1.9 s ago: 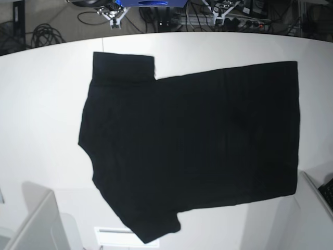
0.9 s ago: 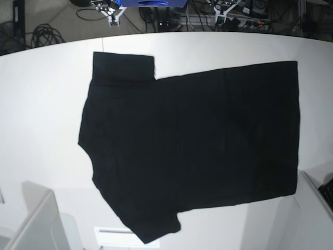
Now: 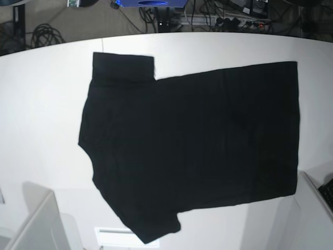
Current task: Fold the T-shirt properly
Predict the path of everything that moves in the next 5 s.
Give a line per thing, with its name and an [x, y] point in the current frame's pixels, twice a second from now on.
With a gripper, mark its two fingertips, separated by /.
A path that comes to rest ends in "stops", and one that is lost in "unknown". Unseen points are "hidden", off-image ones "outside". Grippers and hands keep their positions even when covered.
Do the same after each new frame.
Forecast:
black T-shirt: [188, 141] [188, 141] [188, 141] [188, 141] [189, 141] [189, 141] [188, 139] [185, 134] [184, 128] [184, 130] [184, 135]
robot's left gripper: outside [291, 36]/[291, 36] [299, 52]/[299, 52] [315, 59]/[298, 66] [309, 54]/[295, 62] [296, 69]/[285, 77] [286, 73]/[285, 73] [285, 67]/[285, 67] [287, 67]/[287, 67] [290, 81]/[290, 81] [291, 93]/[291, 93]
robot's right gripper: outside [63, 55]/[63, 55] [91, 83]/[75, 77] [105, 72]/[92, 69] [104, 66]/[103, 66] [104, 65]/[104, 65] [104, 64]/[104, 64] [102, 50]/[101, 49] [104, 55]/[104, 55] [106, 76]/[105, 76] [105, 100]/[105, 100]

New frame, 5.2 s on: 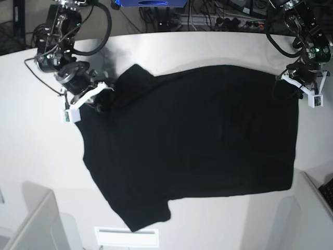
black T-shirt: [184, 136] [185, 142] [184, 149] [183, 151] stops
robot's left gripper: [294, 96]/[293, 96] [291, 102]/[291, 102] [294, 113]/[293, 113] [294, 117]/[293, 117] [296, 123]/[296, 124] [295, 127]/[294, 127] [299, 129]/[288, 133] [324, 117]/[304, 128] [308, 84]/[292, 96] [303, 90]/[289, 104] [298, 105]/[286, 119]
robot's right gripper: [105, 114]/[105, 114] [105, 128]/[104, 127] [108, 144]/[107, 144] [107, 151]/[106, 151] [103, 153]/[103, 153] [97, 153]/[96, 153] [98, 154]/[93, 152] [53, 139]/[47, 131] [76, 111]/[69, 100] [83, 120]/[77, 109] [84, 120]/[78, 109]

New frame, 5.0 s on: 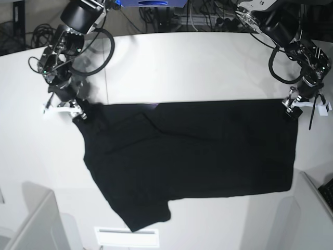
black T-shirt: [183, 153] [183, 153] [184, 140] [181, 120] [180, 113] [179, 106] [178, 98] stops
robot's left gripper: [298, 105]/[286, 119] [284, 113]/[284, 114] [292, 95]/[291, 95] [292, 78]/[291, 79] [292, 66]/[291, 67] [290, 60]/[289, 61] [290, 57]/[289, 58] [308, 55]/[290, 61] outside [321, 134]/[321, 134] [325, 130]/[306, 130]
robot's right gripper: [84, 120]/[78, 109] [81, 112]/[80, 111] [73, 102]/[73, 101] [68, 82]/[67, 82] [62, 68]/[62, 67] [60, 63]/[59, 62] [60, 60]/[59, 60] [55, 62]/[51, 54] [46, 103]/[41, 95] [79, 148]/[70, 143] [99, 171]/[85, 166]

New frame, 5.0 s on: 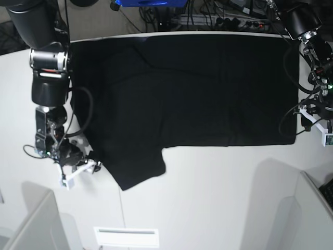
black T-shirt: [180, 96] [180, 96] [180, 96] [180, 96] [180, 96] [179, 96] [178, 96] [177, 96] [176, 94] [176, 88] [176, 83]
robot's left gripper: [325, 131]/[307, 131] [325, 125]/[303, 125] [324, 120]/[304, 124] [304, 135]/[286, 140] [296, 144]/[279, 151] [288, 144]/[287, 145] [285, 143]/[285, 143] [290, 145]/[289, 145] [291, 140]/[291, 140] [299, 135]/[298, 136] [301, 126]/[300, 126]
robot's right gripper: [97, 172]/[84, 167] [110, 172]/[96, 169] [107, 168]/[106, 168] [107, 168]/[106, 168] [107, 168]/[106, 168] [106, 168]/[105, 168] [98, 170]/[98, 170] [90, 170]/[89, 170] [82, 161]/[82, 161] [75, 144]/[74, 144] [73, 127]/[73, 127]

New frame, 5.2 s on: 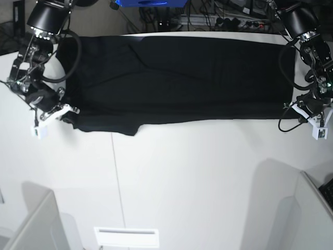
black T-shirt: [176, 80] [177, 76] [178, 72] [179, 70] [179, 70] [179, 70] [179, 70] [178, 79] [177, 96] [176, 105] [176, 105]
robot's left gripper: [300, 122]/[299, 122] [301, 113]/[300, 113] [304, 101]/[304, 101] [303, 93]/[302, 92] [302, 86]/[301, 86] [305, 86]/[298, 86] [299, 81]/[299, 81] [288, 74]/[288, 74] [284, 104]/[284, 104] [309, 121]/[309, 122] [311, 103]/[293, 108]
robot's right gripper: [73, 125]/[72, 125] [68, 111]/[68, 111] [69, 101]/[69, 101] [72, 84]/[72, 84] [75, 75]/[75, 75] [76, 75]/[70, 72] [81, 94]/[81, 94] [86, 85]/[86, 85] [75, 118]/[74, 118] [77, 120]/[76, 120] [88, 93]/[88, 93]

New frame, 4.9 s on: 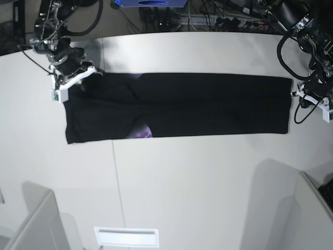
black T-shirt: [176, 105] [176, 105] [176, 105] [182, 104] [181, 104] [172, 104] [163, 105] [159, 105] stops
robot's left gripper: [309, 106]/[301, 108] [297, 104]/[275, 112] [283, 110]/[279, 111] [293, 105]/[292, 106] [286, 110]/[284, 110] [246, 112]/[244, 112] [216, 117]/[213, 117] [195, 115]/[193, 115] [187, 117]/[185, 117] stops

